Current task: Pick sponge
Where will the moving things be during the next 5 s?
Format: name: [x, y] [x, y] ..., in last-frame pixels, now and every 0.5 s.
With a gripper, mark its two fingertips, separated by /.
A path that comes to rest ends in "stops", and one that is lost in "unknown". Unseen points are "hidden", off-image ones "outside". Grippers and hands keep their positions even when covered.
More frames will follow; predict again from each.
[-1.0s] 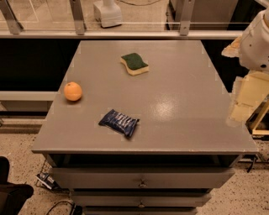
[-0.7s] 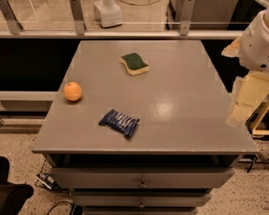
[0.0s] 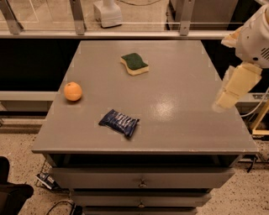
green and yellow sponge: [134, 64] [134, 64] [134, 64] [134, 64] [134, 64] [134, 64] [134, 64] [134, 64] [134, 64] [133, 64] [128, 63]
robot gripper with yellow fingers: [218, 109]/[223, 42] [187, 90]/[209, 38] [164, 65]/[195, 27] [155, 52]/[190, 19] [143, 54]/[178, 25] [133, 58]/[168, 31] [126, 64]/[160, 39] [120, 70]/[153, 46] [117, 76]/[149, 52] [116, 78]/[145, 59] [118, 74]/[138, 63]

